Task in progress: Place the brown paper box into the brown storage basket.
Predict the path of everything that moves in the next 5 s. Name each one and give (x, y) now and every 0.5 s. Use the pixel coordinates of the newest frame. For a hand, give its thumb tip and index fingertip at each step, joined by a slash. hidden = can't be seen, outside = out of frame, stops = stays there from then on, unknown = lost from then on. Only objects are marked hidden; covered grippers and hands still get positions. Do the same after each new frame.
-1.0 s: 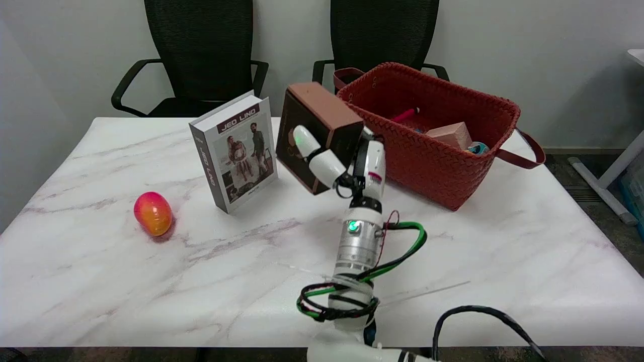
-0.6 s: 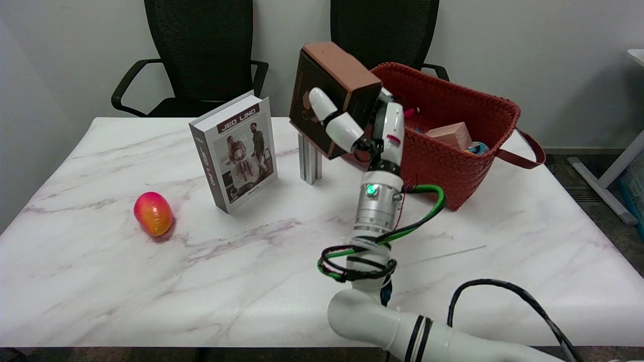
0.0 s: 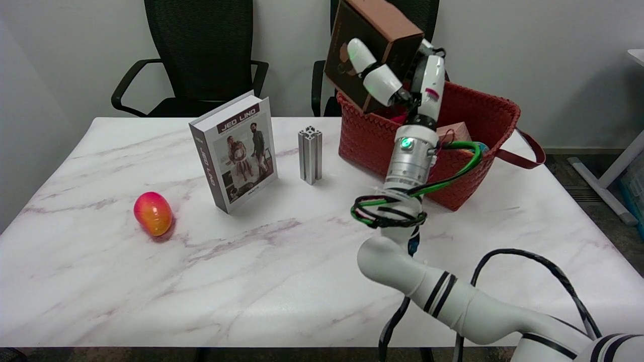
brown paper box: (373, 53) (410, 35) (421, 39) (412, 59) (404, 78) (397, 97) (403, 111) (416, 126) (431, 143) stops
white five-fingered robot hand: (353, 43)/(406, 40) (389, 21)/(441, 22) (397, 30)/(449, 29) (391, 50)/(439, 46) (385, 69)/(429, 63) (379, 90)/(421, 78) (378, 109)/(434, 69) (374, 110)/(462, 41) (373, 90)/(475, 22) (378, 79)/(485, 4) (408, 93)/(488, 17)

